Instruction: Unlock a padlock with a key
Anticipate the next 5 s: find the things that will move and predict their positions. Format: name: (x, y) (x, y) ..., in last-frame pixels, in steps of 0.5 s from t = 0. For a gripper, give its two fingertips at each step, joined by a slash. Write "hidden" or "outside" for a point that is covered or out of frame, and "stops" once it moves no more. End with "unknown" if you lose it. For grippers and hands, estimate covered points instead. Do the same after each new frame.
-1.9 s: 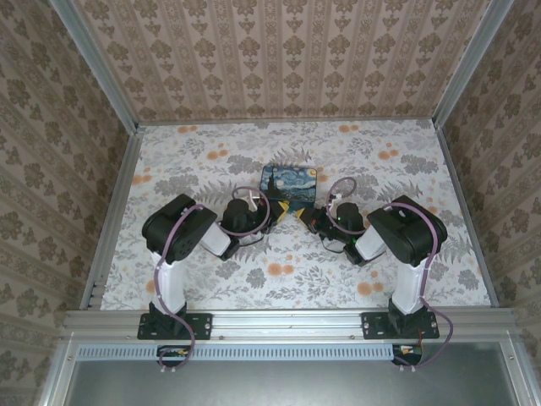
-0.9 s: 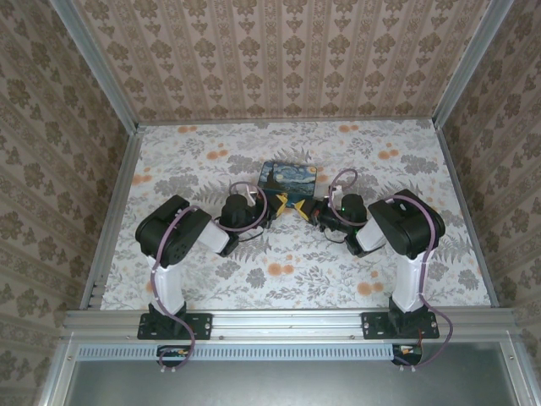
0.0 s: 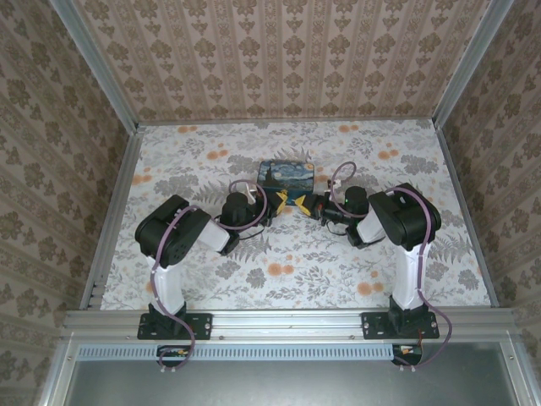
Starry Night tin box: (286, 183) (285, 182) (286, 182) (287, 180) (291, 182) (296, 187) stops
small blue padlock: (287, 200) (288, 200) (289, 200) (289, 198) (292, 201) (297, 208) (297, 209) (296, 210) (295, 211) stops
small metal key: (293, 202) (294, 201) (295, 201) (295, 199) (297, 204) (300, 213) hidden hidden hidden hidden hidden
robot's left gripper: (288, 197)/(288, 197) (289, 198)/(289, 198) (290, 198)/(290, 198) (291, 192)/(291, 192) (292, 196)/(292, 196) (296, 204)/(296, 204) (296, 207)/(296, 207) (296, 208)/(296, 208) stops
robot's right gripper: (295, 201)/(295, 202) (296, 200)/(296, 200) (296, 201)/(296, 201) (293, 194)/(293, 194) (295, 199)/(298, 210) (303, 210)/(310, 217) (294, 224)/(306, 219) (296, 224)/(305, 217) (296, 220)/(303, 214) (299, 215)/(299, 214) (291, 217)/(303, 213)

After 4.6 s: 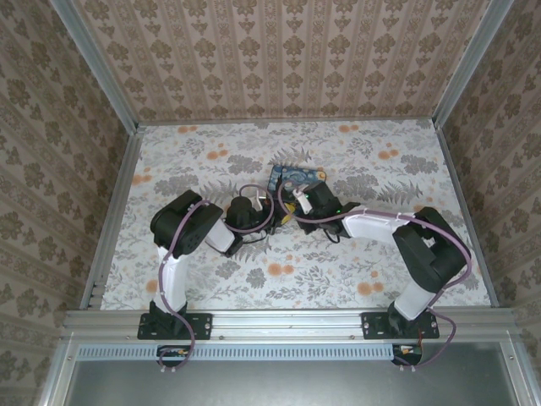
Starry Night tin box: (296, 189) (295, 191) (293, 184) (293, 183) (292, 183) (292, 183) (294, 182) (296, 181) stops
small blue padlock: (295, 212) (294, 215) (299, 212) (300, 211) (300, 211) (298, 210) (299, 208) (301, 206) (311, 197) (321, 195) (300, 230)
small metal key: hidden hidden (303, 222) (304, 222) (304, 221) (301, 220) (298, 219) (296, 216) (306, 205) (317, 202) (298, 238)
robot's left gripper: (295, 209)/(295, 209) (293, 215)/(294, 210) (289, 220)/(292, 211) (280, 189)/(291, 182) (261, 181)/(277, 177) (260, 183)/(277, 183) (263, 184)/(281, 188) (268, 184)/(284, 188) (274, 182)/(287, 185) (275, 180)/(290, 184) (268, 184)/(288, 188)
robot's right gripper: (298, 216)/(300, 214) (289, 217)/(300, 214) (295, 198)/(305, 199) (298, 208)/(308, 209) (295, 207)/(304, 208) (297, 209)/(298, 209) (300, 210)/(301, 210) (302, 206)/(302, 206) (312, 193)/(313, 193) (325, 189)/(326, 189) (301, 229)/(302, 229)

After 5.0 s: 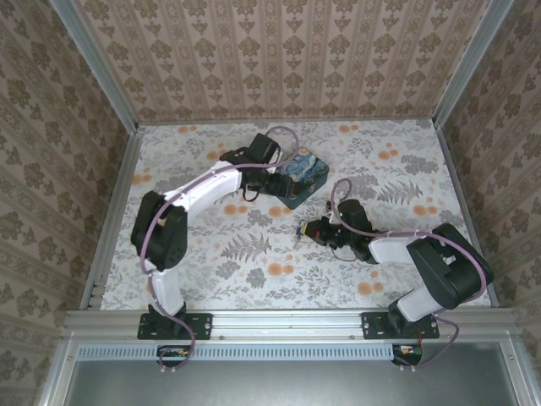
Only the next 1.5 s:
small blue padlock: (300, 230) (306, 238) stops
robot's left gripper: (268, 185)/(289, 188) (222, 175)/(246, 172) (154, 186)/(186, 179) (154, 197)/(183, 192)
robot's right gripper: (301, 228)/(301, 228) (317, 210)/(333, 221) (369, 173)/(397, 184) (376, 190)/(406, 195)

